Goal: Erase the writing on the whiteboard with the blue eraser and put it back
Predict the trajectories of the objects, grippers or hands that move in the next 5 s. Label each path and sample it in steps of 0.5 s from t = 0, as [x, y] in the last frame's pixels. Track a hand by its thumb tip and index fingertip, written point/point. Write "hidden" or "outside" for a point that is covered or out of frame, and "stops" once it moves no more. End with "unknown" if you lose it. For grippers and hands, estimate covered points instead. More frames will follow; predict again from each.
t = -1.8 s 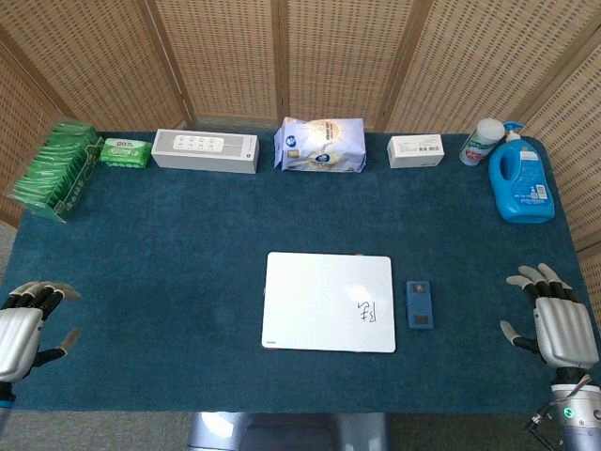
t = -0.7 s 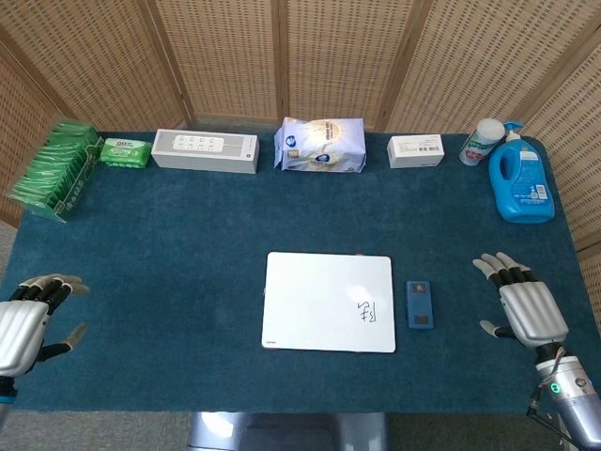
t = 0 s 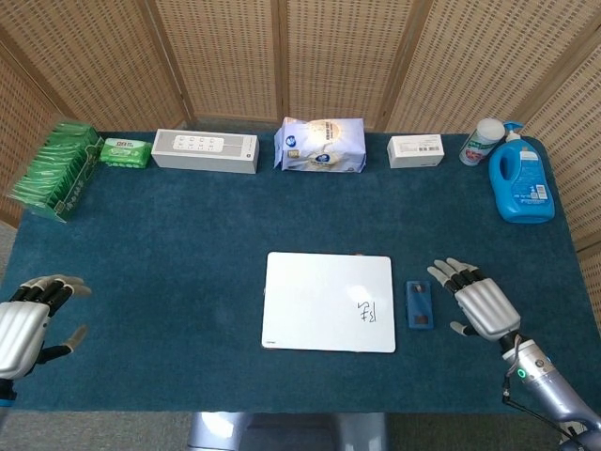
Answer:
blue eraser: [420, 304] [420, 304] [420, 304] [420, 304] [425, 302] [434, 298] stops
left robot hand: [85, 328]/[90, 292] [80, 329]/[84, 293] [73, 330]/[77, 294] [67, 331]/[71, 295] [70, 330]/[74, 296] [76, 329]/[80, 295] [77, 329]/[81, 294] [74, 330]/[77, 295] [72, 331]/[76, 296] [70, 332]/[74, 298] [67, 333]/[70, 298]
right robot hand: [452, 324]/[429, 270] [437, 338]/[407, 285] [424, 346]/[397, 295] [416, 341]/[402, 294] [423, 333]/[417, 288] [442, 329]/[436, 283] [447, 323]/[436, 276] [442, 314]/[429, 270] [447, 315]/[432, 274] [449, 314]/[437, 277] [448, 312]/[438, 280]

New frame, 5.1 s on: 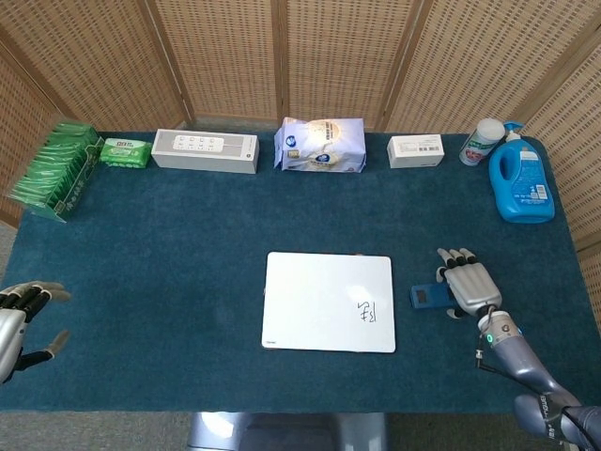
blue eraser: [436, 295] [435, 294] [427, 293] [399, 305] [350, 316] [343, 309] [356, 315] [365, 318] [362, 311] [365, 312] [376, 319]
left robot hand: [67, 333]/[69, 298] [64, 333]/[67, 298] [67, 330]/[69, 295] [69, 323]/[73, 288] [63, 321]/[66, 286] [58, 323]/[61, 288] [60, 324]/[62, 288] [61, 324]/[64, 288] [55, 326]/[58, 290] [60, 325]/[63, 289] [66, 324]/[70, 288]
right robot hand: [448, 311]/[439, 281] [444, 309]/[436, 280] [435, 308]/[429, 279] [408, 319]/[400, 290] [363, 329]/[351, 300] [355, 322]/[343, 294] [367, 327]/[356, 300] [376, 330]/[364, 303] [372, 323]/[361, 296] [375, 325]/[364, 297] [387, 331]/[376, 303]

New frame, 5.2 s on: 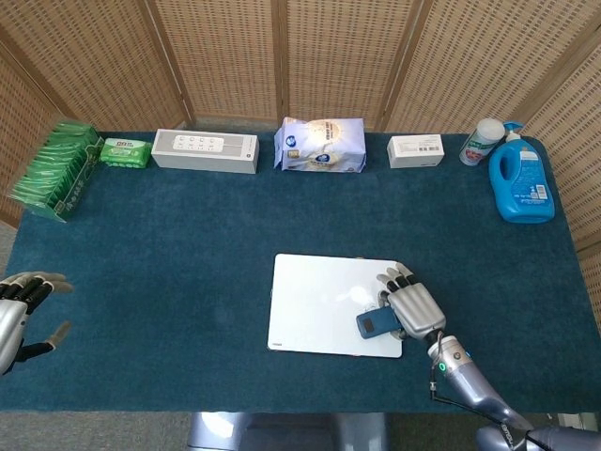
blue eraser: [381, 321] [377, 317] [370, 307] [377, 309] [378, 316] [371, 319] [376, 305] [384, 307] [382, 322] [381, 326] [389, 305]
left robot hand: [69, 324]/[72, 288] [65, 325]/[69, 290] [59, 327]/[62, 292] [62, 325]/[65, 290] [63, 325]/[67, 290] [61, 326]/[64, 291] [58, 327]/[63, 292] [61, 325]/[65, 290] [60, 326]/[64, 291] [55, 328]/[59, 292] [53, 329]/[54, 294]
right robot hand: [393, 334]/[381, 306] [387, 329]/[376, 302] [380, 318]/[369, 291] [388, 322]/[377, 294] [389, 328]/[378, 301] [382, 330]/[370, 304] [387, 317]/[375, 290] [395, 319]/[383, 292] [393, 333]/[381, 307] [392, 337]/[379, 311] [400, 317]/[387, 290]

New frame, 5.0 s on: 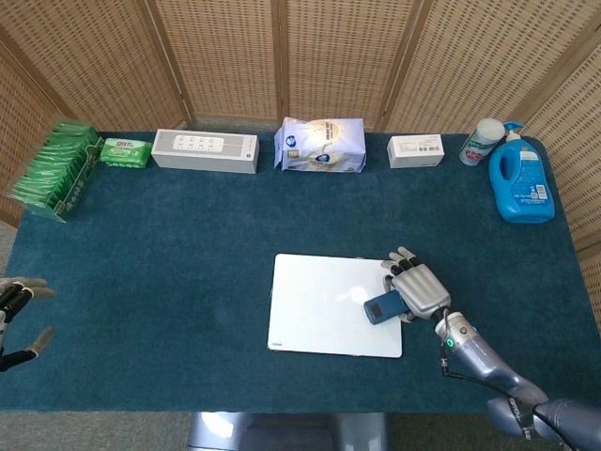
blue eraser: [389, 305] [380, 301] [385, 308] [388, 324] [379, 316] [373, 317] [375, 329] [372, 326] [370, 318] [377, 321] [389, 324]
right robot hand: [400, 317]/[387, 290] [391, 312]/[378, 286] [396, 320]/[383, 293] [399, 335]/[387, 309] [391, 327]/[378, 301] [385, 328]/[371, 302] [387, 339]/[373, 313] [384, 337]/[371, 310] [381, 329]/[369, 303] [388, 333]/[377, 306] [399, 337]/[389, 308]

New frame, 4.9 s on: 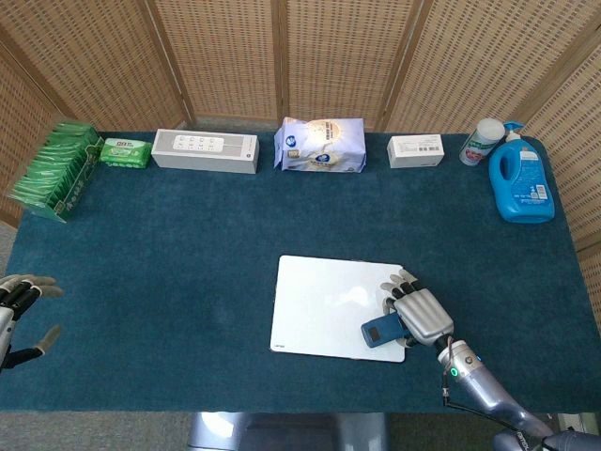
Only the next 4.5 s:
blue eraser: [387, 329] [396, 306] [398, 302] [401, 300] [414, 297] [436, 298] [434, 293] stops
left robot hand: [58, 328]/[63, 293] [72, 327]/[76, 291] [64, 329]/[67, 293] [65, 330]/[68, 295] [67, 331]/[71, 295] [65, 331]/[67, 296] [56, 333]/[57, 297] [51, 333]/[52, 294] [49, 333]/[49, 292] [60, 336]/[59, 297]
right robot hand: [397, 341]/[387, 313] [407, 321]/[395, 290] [408, 317]/[397, 287] [410, 314]/[401, 284] [422, 312]/[415, 281] [444, 313]/[438, 284] [439, 307]/[434, 272] [438, 300]/[433, 240] [478, 303]/[485, 244] [504, 327]/[517, 272]

